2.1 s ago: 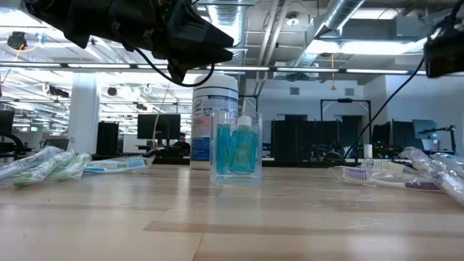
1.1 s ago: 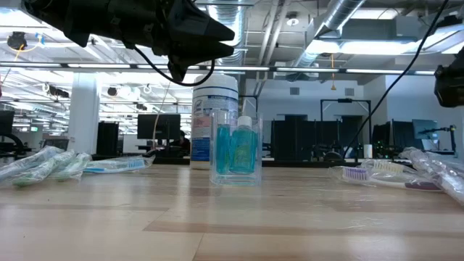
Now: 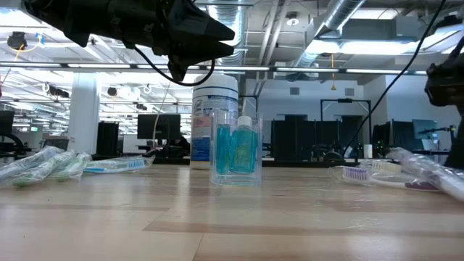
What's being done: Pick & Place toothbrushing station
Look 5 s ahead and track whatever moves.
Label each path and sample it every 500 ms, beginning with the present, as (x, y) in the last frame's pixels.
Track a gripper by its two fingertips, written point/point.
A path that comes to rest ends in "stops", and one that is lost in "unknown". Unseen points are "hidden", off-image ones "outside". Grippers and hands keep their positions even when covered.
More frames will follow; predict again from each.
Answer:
wrapped teal and white toothbrush: (454, 173) (453, 173) (451, 167) (444, 146) (436, 126) (431, 106) (419, 88) (392, 54) (370, 26) (357, 15) (338, 12)
robot's left gripper: (233, 49)/(234, 36) (233, 49)/(234, 36) (233, 49)/(234, 36) (233, 49)/(234, 36) (233, 30)/(231, 13) (233, 5)/outside outside outside outside outside outside
robot's right gripper: (447, 177)/(453, 185) (440, 174)/(440, 174) (442, 164)/(442, 164) (427, 128)/(427, 128) (419, 110)/(419, 110) (409, 77)/(409, 77) (401, 42)/(401, 42) (383, 7)/(383, 7) outside outside outside

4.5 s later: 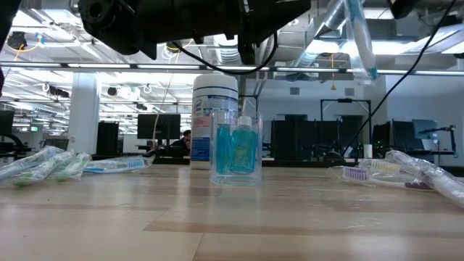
wrapped teal and white toothbrush: (357, 15) (338, 12) (324, 13) (304, 16) (303, 16) (302, 17) (302, 20) (271, 20) (233, 33) (228, 51) (229, 64)
robot's left gripper: outside outside (309, 2)/outside outside outside outside outside outside (235, 17)/(236, 16) (235, 39)/(235, 38) (234, 45)/(234, 44)
robot's right gripper: outside outside outside outside outside outside outside outside/(303, 3) (308, 4)/(306, 14) (309, 8)/(307, 18) (309, 9)/(307, 19)

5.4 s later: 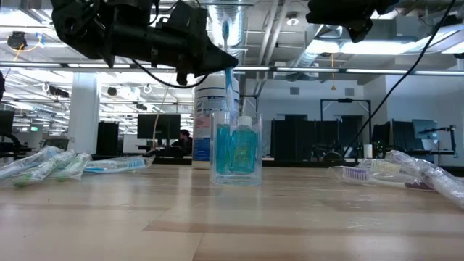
wrapped teal and white toothbrush: (229, 75) (229, 84) (230, 94) (231, 98) (231, 99) (230, 112) (227, 121) (221, 119) (216, 117) stops
robot's left gripper: (236, 64)/(237, 64) (237, 66)/(237, 65) (239, 85)/(239, 84) (239, 88)/(241, 86) (239, 88)/(241, 85) (238, 90)/(243, 84) (237, 79)/(242, 73) (233, 43)/(237, 36) (219, 34)/(222, 25) (181, 32)/(180, 20) (145, 64)/(146, 52)
robot's right gripper: (309, 9)/(307, 19) (309, 9)/(307, 19) (310, 12)/(308, 21) (309, 19)/(307, 28) stops

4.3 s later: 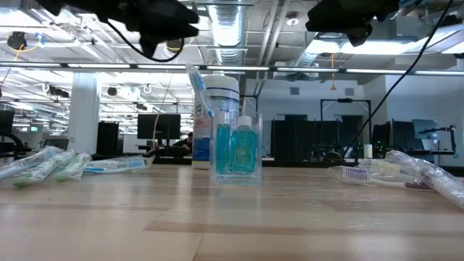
robot's left gripper: (197, 31)/(197, 20) (161, 48)/(160, 35) (122, 76)/(122, 67) (92, 100)/(95, 92) (61, 123)/(66, 118) (33, 150)/(40, 147) (36, 151)/(43, 148) (33, 152)/(44, 146) (34, 156)/(49, 149) (41, 163)/(57, 156) (46, 162)/(58, 156)

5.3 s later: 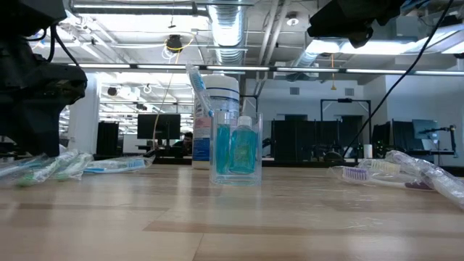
wrapped blue toothbrush: (20, 167) (28, 157) (36, 147) (44, 137) (88, 105) (128, 67) (161, 27) (189, 11) (209, 6) stops
robot's left gripper: (50, 160)/(56, 157) (53, 158)/(53, 158) (57, 150)/(58, 150) (94, 116)/(94, 116) (128, 75)/(128, 75) (146, 40)/(146, 39) outside outside outside stops
robot's right gripper: (311, 25)/(309, 33) (311, 25)/(309, 33) (311, 25)/(309, 33) (311, 25)/(309, 33) (311, 25)/(309, 33) (310, 23)/(308, 31) (289, 6)/(288, 16) outside outside outside outside

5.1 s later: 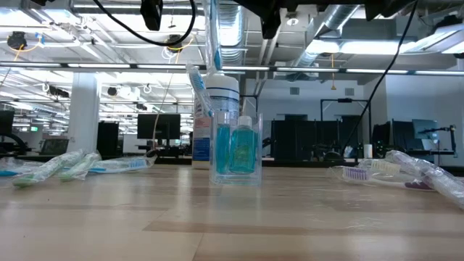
wrapped blue toothbrush: (212, 9) (211, 8) (209, 2) (214, 5) (218, 8) (223, 11) (229, 11) (235, 12) (242, 13) (249, 14) (244, 41)
robot's right gripper: outside outside outside outside/(182, 3) outside outside outside outside outside (217, 5)/(217, 5) (205, 42)/(205, 42)

